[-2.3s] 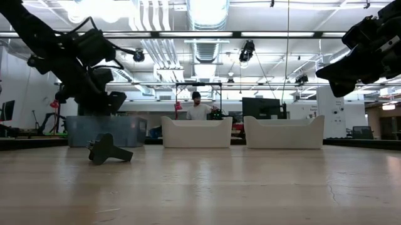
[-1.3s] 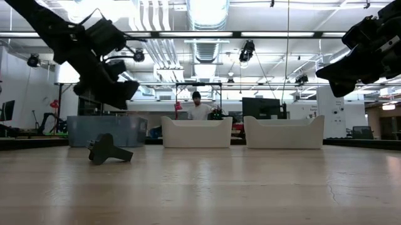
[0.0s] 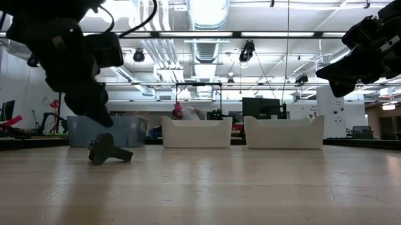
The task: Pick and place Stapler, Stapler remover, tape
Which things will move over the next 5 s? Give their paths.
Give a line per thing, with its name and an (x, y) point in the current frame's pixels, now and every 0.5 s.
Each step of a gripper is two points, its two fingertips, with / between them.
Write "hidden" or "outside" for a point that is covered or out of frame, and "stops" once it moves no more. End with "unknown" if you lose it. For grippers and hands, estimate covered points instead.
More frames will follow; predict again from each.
black staple remover: (108, 150) (108, 150) (108, 150) (114, 148) (140, 128) (126, 72) (122, 95) (118, 117) hidden hidden hidden
robot's left gripper: (112, 118)/(109, 110) (110, 139)/(108, 134) (109, 140)/(107, 136) (115, 134)/(115, 134) (132, 113)/(133, 113) (117, 59)/(117, 59) (120, 76)/(120, 76) (118, 99)/(118, 99) (117, 115)/(118, 115) (121, 100)/(124, 100) (135, 71)/(137, 61)

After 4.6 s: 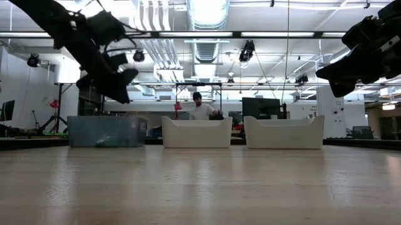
mint green stapler: hidden hidden hidden hidden hidden hidden hidden hidden (34, 145) (99, 119) (123, 99)
robot's left gripper: (123, 95)/(127, 95) (130, 65)/(131, 54) (63, 68)/(59, 48) (16, 128)/(20, 115) outside outside outside outside (56, 127)/(56, 127) (99, 99)/(99, 99) (122, 82)/(122, 82)

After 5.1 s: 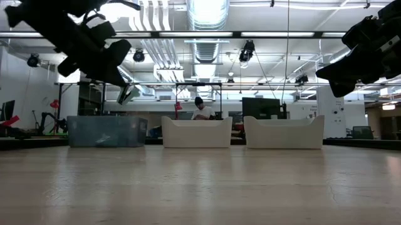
mint green stapler: (128, 94) (120, 107) (122, 122) (123, 132) (125, 135) stops
robot's left gripper: (123, 79)/(123, 79) (116, 87)/(117, 87) (121, 101)/(122, 101) (120, 106)/(122, 106) (131, 97)/(133, 97) (155, 75)/(155, 75) (139, 72)/(139, 71) (115, 52)/(115, 52) (100, 56)/(99, 55) (93, 55)/(92, 55) (93, 55)/(92, 54)

